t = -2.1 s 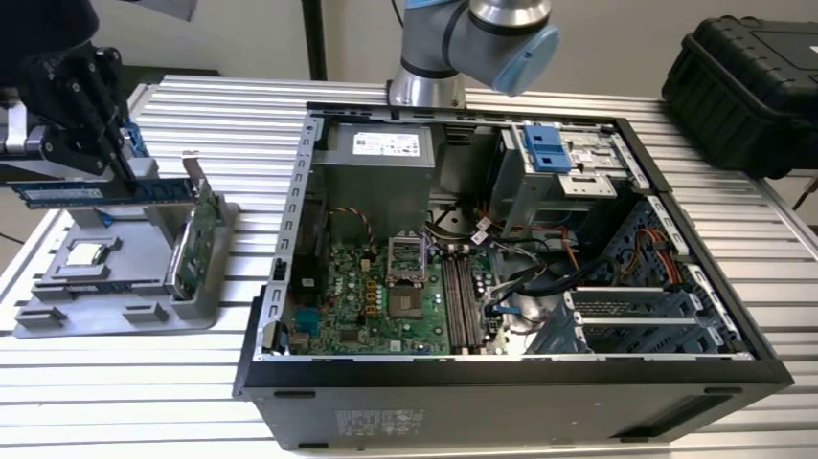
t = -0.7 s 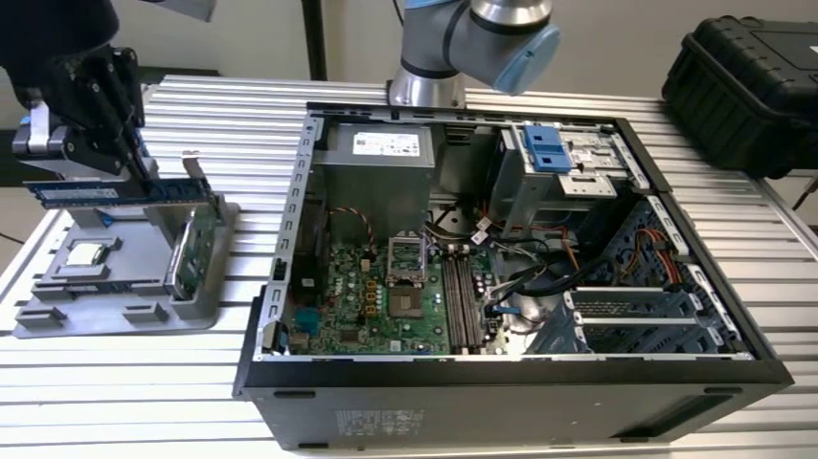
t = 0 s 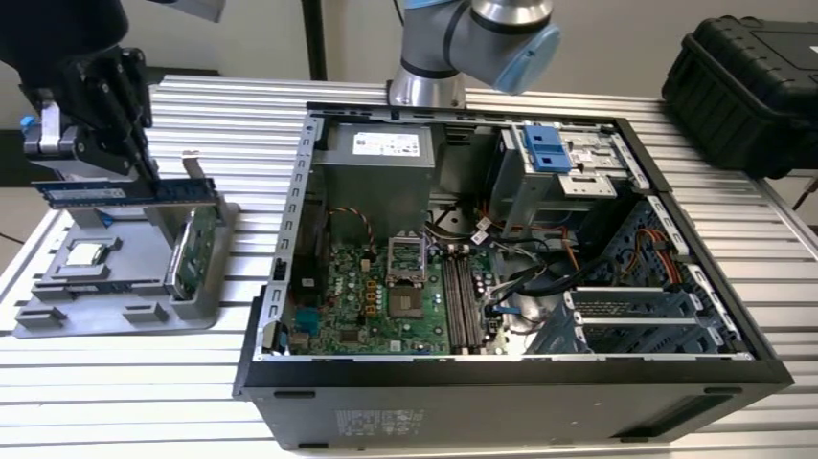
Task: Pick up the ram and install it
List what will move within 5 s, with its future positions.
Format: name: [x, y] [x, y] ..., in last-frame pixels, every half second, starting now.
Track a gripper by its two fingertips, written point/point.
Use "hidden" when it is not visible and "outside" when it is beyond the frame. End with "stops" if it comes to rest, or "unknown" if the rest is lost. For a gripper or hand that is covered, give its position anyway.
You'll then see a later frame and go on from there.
blue RAM stick: [128, 193] [133, 193] [137, 193] [142, 193] [148, 193] [152, 193] [157, 193] [162, 193] [167, 193] [172, 193] [177, 193]
gripper: [146, 192]/[146, 192] [151, 192]/[151, 192] [155, 192]/[155, 192] [160, 193]/[160, 193] [165, 193]/[165, 193] [170, 193]/[170, 193] [175, 193]/[175, 193] [180, 193]/[180, 193] [185, 193]/[185, 193] [190, 193]/[190, 193] [195, 193]/[195, 193]

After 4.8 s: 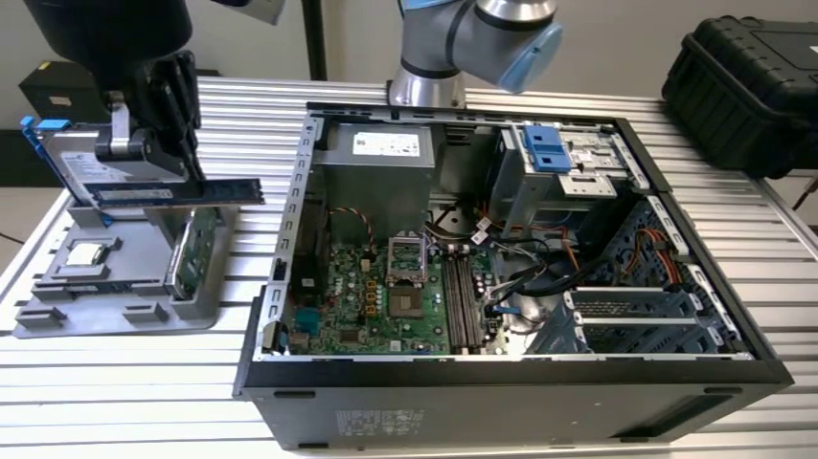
blue RAM stick: [175, 193] [180, 193] [185, 194] [190, 194] [195, 194] [200, 194] [205, 194] [210, 194] [216, 194] [220, 194] [225, 194]
gripper: [193, 193]/[193, 193] [198, 193]/[198, 193] [203, 193]/[203, 193] [208, 193]/[208, 193] [213, 193]/[213, 193] [218, 193]/[218, 193] [222, 193]/[222, 193] [227, 194]/[227, 194] [232, 194]/[232, 194] [237, 194]/[237, 194] [243, 194]/[243, 194]

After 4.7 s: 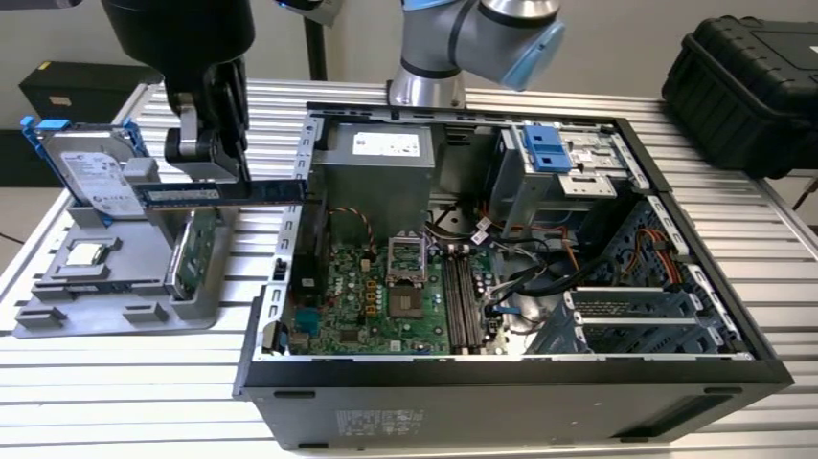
blue RAM stick: [222, 194] [227, 194] [232, 194] [236, 194] [241, 194] [246, 194] [250, 194] [256, 194] [261, 194] [267, 194] [272, 194]
gripper: [240, 194]/[240, 194] [245, 194]/[245, 194] [250, 194]/[250, 194] [254, 194]/[254, 194] [259, 194]/[259, 194] [264, 194]/[264, 194] [268, 194]/[268, 194] [273, 194]/[273, 194] [278, 194]/[278, 194] [283, 194]/[283, 194] [287, 195]/[287, 195]

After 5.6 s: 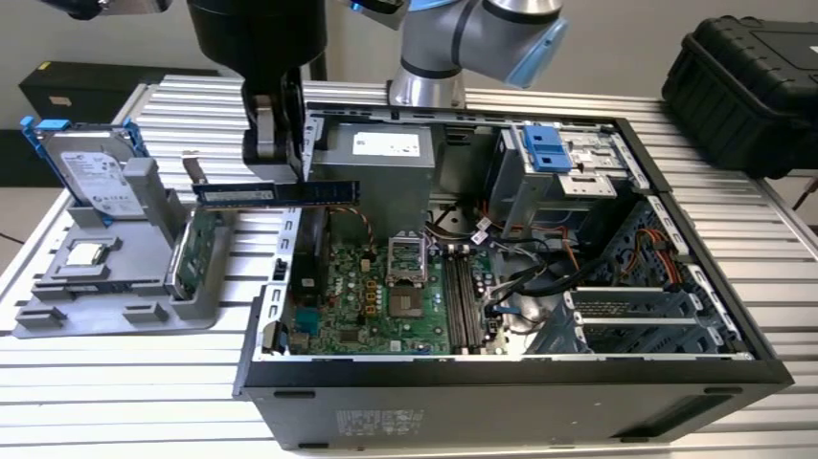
blue RAM stick: [277, 194] [281, 194] [284, 194] [287, 194] [290, 194] [294, 194] [298, 194] [303, 194] [307, 194] stops
gripper: [292, 195]/[292, 195] [296, 195]/[296, 195] [299, 195]/[299, 195] [302, 195]/[302, 195] [306, 195]/[306, 195] [309, 195]/[309, 195] [313, 195]/[313, 195] [318, 195]/[318, 195] stops

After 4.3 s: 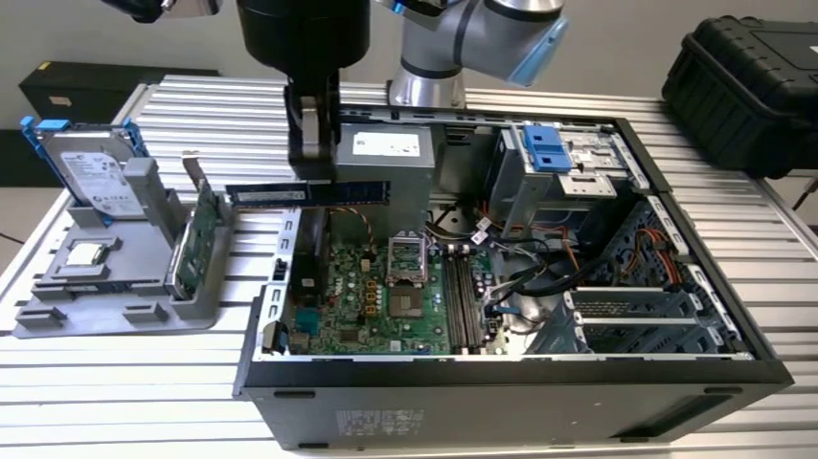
blue RAM stick: [309, 194] [311, 194] [314, 194] [316, 194] [321, 194] [327, 194] [333, 194] [338, 194] [342, 194] [347, 194] [352, 194]
gripper: [323, 195]/[323, 195] [324, 194]/[324, 194] [325, 194]/[325, 194] [330, 194]/[330, 194] [335, 194]/[335, 194] [341, 194]/[341, 194] [346, 194]/[346, 194] [351, 194]/[351, 194] [356, 194]/[356, 194] [361, 194]/[361, 194] [365, 194]/[365, 194]

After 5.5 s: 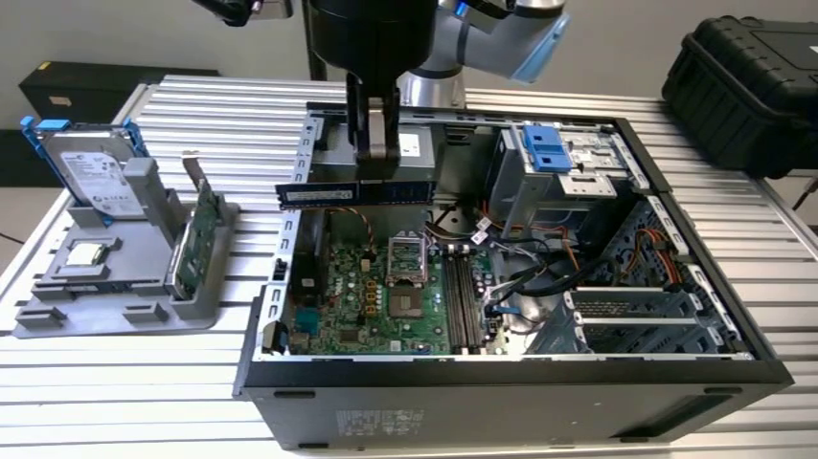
blue RAM stick: [357, 194] [361, 194] [366, 194] [371, 194] [377, 194] [381, 194] [385, 194] [391, 194] [396, 194] [403, 194] [411, 194]
gripper: [370, 194]/[370, 194] [374, 195]/[374, 195] [379, 195]/[379, 195] [384, 195]/[384, 195] [389, 195]/[389, 195] [393, 195]/[393, 195] [398, 195]/[398, 195] [403, 195]/[403, 195] [410, 195]/[410, 195] [417, 195]/[417, 195] [425, 195]/[425, 195]

